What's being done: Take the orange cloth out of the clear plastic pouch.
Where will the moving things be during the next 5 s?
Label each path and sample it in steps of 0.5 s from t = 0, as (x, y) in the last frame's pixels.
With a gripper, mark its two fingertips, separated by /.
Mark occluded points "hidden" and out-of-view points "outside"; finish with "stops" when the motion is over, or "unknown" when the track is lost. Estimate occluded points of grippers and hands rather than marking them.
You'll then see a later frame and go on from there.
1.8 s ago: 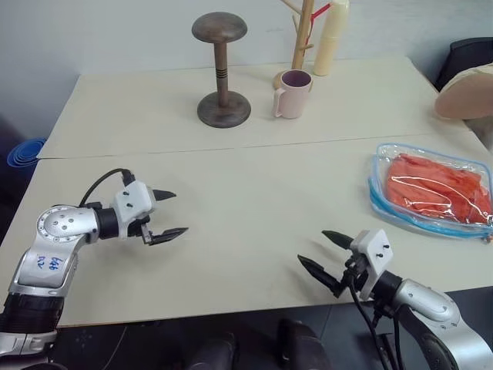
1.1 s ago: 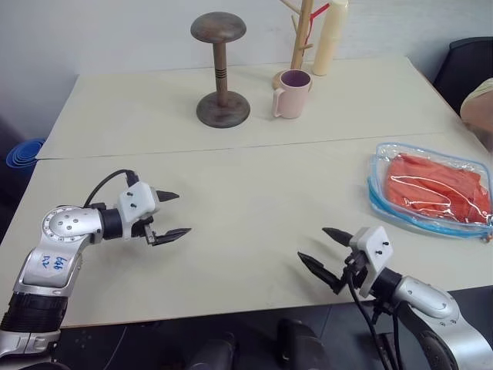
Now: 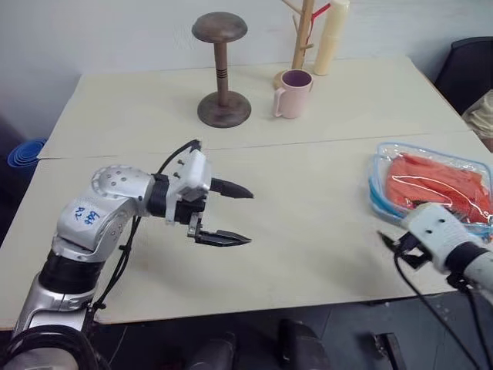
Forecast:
clear plastic pouch with blue trim: (433, 190) (433, 190) (433, 190) (431, 187) (432, 185) (431, 184) (426, 177) (365, 173) (282, 176) (273, 172) (265, 167)
orange cloth: (437, 190) (437, 190) (437, 190) (434, 187) (435, 185) (434, 182) (428, 177) (367, 173) (286, 176) (277, 171) (268, 166)
pink plush keychain: hidden hidden hidden hidden hidden hidden (491, 191) (460, 195) (401, 203) (386, 204) (371, 206)
left gripper: (253, 197)/(252, 240) (266, 198)/(260, 243) (263, 193)/(261, 237) (267, 188)/(265, 233) (267, 186)/(264, 231) (267, 184)/(265, 229) (268, 180)/(267, 225) (260, 179)/(260, 222) (245, 181)/(246, 226) (242, 182)/(243, 227) (240, 184)/(241, 228)
right gripper: (411, 202)/(377, 231) (442, 200)/(413, 216) (439, 200)/(415, 217) (434, 203)/(415, 220) (434, 203)/(421, 215) (437, 207)/(424, 220) (430, 208)/(418, 219) (371, 203)/(366, 208) (317, 202)/(314, 208) (352, 195)/(339, 208) (387, 188)/(364, 207)

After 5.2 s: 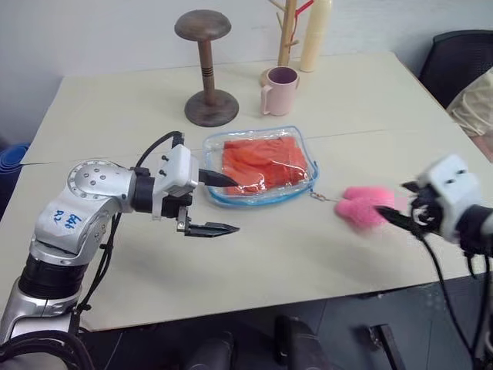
clear plastic pouch with blue trim: (261, 166) (261, 166) (261, 166) (261, 166) (262, 166) (264, 165) (266, 164) (268, 164) (271, 166) (271, 173) (273, 174)
orange cloth: (264, 164) (264, 164) (264, 164) (264, 164) (265, 164) (267, 163) (269, 162) (272, 161) (275, 164) (275, 169) (277, 171)
pink plush keychain: (365, 207) (353, 196) (347, 197) (283, 210) (284, 204) (287, 208) (269, 209) (251, 211) (184, 207) (172, 199) (181, 224)
left gripper: (239, 184)/(240, 229) (250, 182)/(250, 227) (250, 181)/(250, 226) (250, 178)/(250, 223) (272, 186)/(273, 227) (293, 205)/(288, 240) (265, 208)/(263, 230) (238, 211)/(237, 219) (165, 202)/(165, 205) (130, 196)/(130, 198) (165, 189)/(174, 208)
right gripper: (401, 185)/(374, 207) (374, 203)/(350, 211) (360, 212)/(357, 215) (290, 224)/(287, 229) (296, 210)/(290, 232) (345, 176)/(335, 206) (334, 177)/(330, 196) (324, 178)/(324, 186) (322, 182)/(324, 186) (325, 186)/(327, 190) (327, 187)/(323, 214)

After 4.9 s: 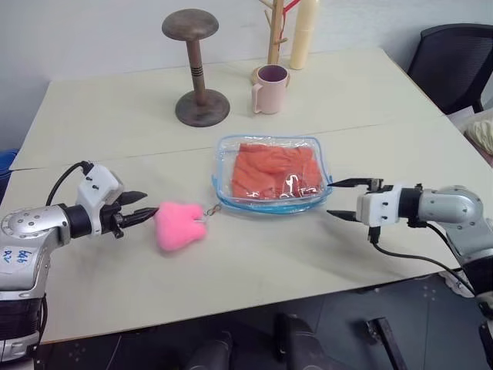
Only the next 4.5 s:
clear plastic pouch with blue trim: (272, 174) (280, 175) (283, 174) (286, 172) (287, 172) (288, 172) (285, 173) (283, 179) (272, 181) (261, 185)
orange cloth: (276, 171) (283, 173) (286, 170) (289, 169) (289, 170) (289, 172) (287, 171) (289, 183) (346, 217) (397, 224)
pink plush keychain: (180, 225) (187, 222) (188, 222) (191, 221) (194, 221) (199, 220) (203, 220) (212, 220) (213, 221) (211, 224)
left gripper: (148, 195)/(159, 208) (236, 163)/(232, 205) (252, 180)/(253, 202) (263, 188)/(264, 193) (270, 180)/(270, 183) (277, 175)/(276, 178) (279, 172)/(278, 175) (279, 169)/(278, 172) (259, 181)/(259, 183) (245, 204)/(244, 207)
right gripper: (327, 185)/(326, 210) (326, 194)/(310, 230) (327, 199)/(309, 233) (322, 198)/(304, 226) (310, 193)/(295, 211) (290, 189)/(281, 204) (273, 185)/(270, 191) (280, 196)/(280, 200) (342, 230)/(343, 234) (401, 232)/(401, 235)

